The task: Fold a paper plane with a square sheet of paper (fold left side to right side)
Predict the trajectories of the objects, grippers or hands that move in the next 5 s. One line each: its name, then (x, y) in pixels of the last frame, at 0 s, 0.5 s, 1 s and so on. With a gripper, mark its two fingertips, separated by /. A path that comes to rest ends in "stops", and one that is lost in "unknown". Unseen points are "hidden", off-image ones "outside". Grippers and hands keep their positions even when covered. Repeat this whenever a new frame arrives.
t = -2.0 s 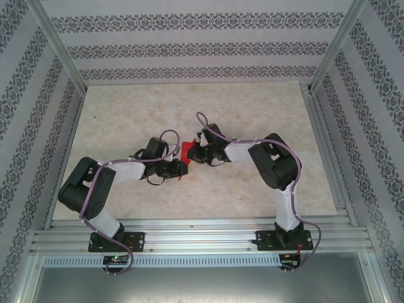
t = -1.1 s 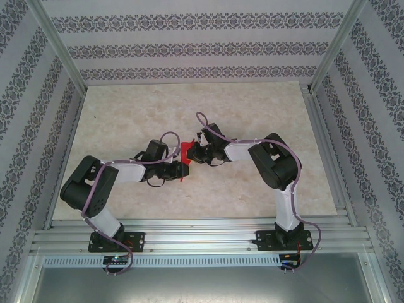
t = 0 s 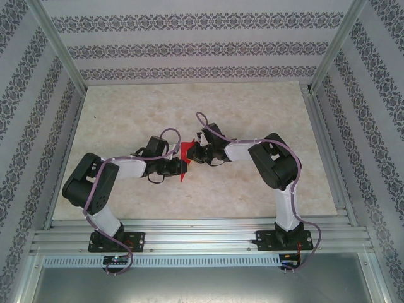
robot's right gripper: (186, 158)/(188, 159) (187, 158)/(188, 158) (190, 156)/(190, 156) (186, 163)/(186, 164) (186, 160)/(186, 160) (187, 158)/(187, 158) (191, 149)/(192, 150) (198, 139)/(199, 139) (203, 137)/(204, 138) (185, 154)/(186, 155) (185, 154)/(187, 155)

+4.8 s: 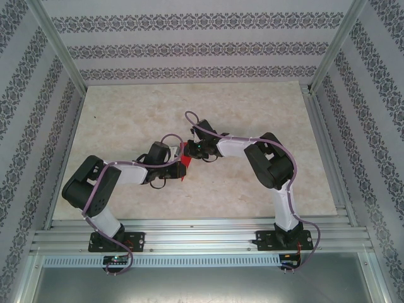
robot's left gripper: (185, 174)/(186, 174) (185, 175)/(187, 175) (187, 178)/(189, 178) (187, 182)/(189, 183) (183, 191)/(185, 192) (165, 172)/(170, 171) (153, 165)/(160, 161) (156, 163)/(163, 159) (179, 150)/(184, 148) (172, 148)/(178, 144) (151, 153)/(158, 148)
robot's right gripper: (185, 154)/(187, 154) (186, 154)/(187, 155) (186, 156)/(187, 156) (186, 156)/(187, 157) (187, 153)/(188, 154) (190, 146)/(194, 147) (181, 151)/(193, 150) (197, 157)/(198, 157) (205, 157)/(209, 157) (191, 152)/(200, 151) (182, 162)/(194, 158)

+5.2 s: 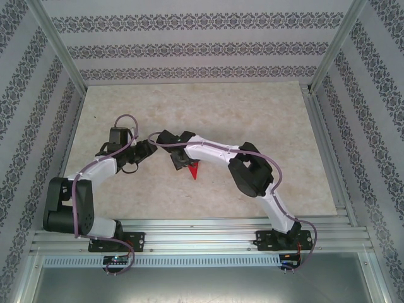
red paper plane: (193, 158) (194, 158) (194, 158) (200, 157) (206, 154) (213, 152) (217, 140) (223, 120) (227, 118) stops
robot's left gripper: (149, 153)/(156, 148) (147, 156)/(155, 150) (147, 156)/(155, 150) (147, 158)/(155, 152) (144, 157)/(154, 151) (132, 153)/(148, 145) (128, 155)/(146, 146) (124, 155)/(143, 147) (124, 157)/(143, 149) (123, 155)/(142, 147) (100, 147)/(122, 137)
robot's right gripper: (182, 164)/(194, 159) (189, 164)/(197, 159) (192, 164)/(198, 160) (197, 166)/(198, 166) (211, 158)/(211, 158) (216, 162)/(218, 162) (219, 159)/(219, 158) (225, 124)/(225, 124) (226, 130)/(229, 129) (235, 124)/(244, 123) (259, 134)/(283, 137)

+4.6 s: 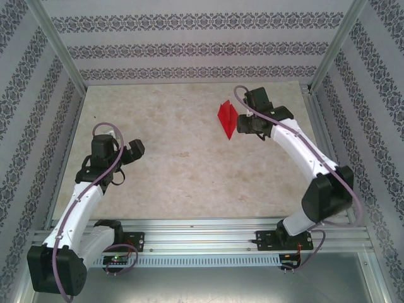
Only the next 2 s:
robot's left gripper: (120, 154)/(140, 146) (98, 148)/(120, 138) (103, 148)/(126, 143) (118, 146)/(139, 145) (122, 137)/(143, 138)
robot's right gripper: (241, 126)/(251, 125) (265, 134)/(289, 138) (268, 135)/(290, 138) (271, 130)/(293, 133) (270, 130)/(292, 133)

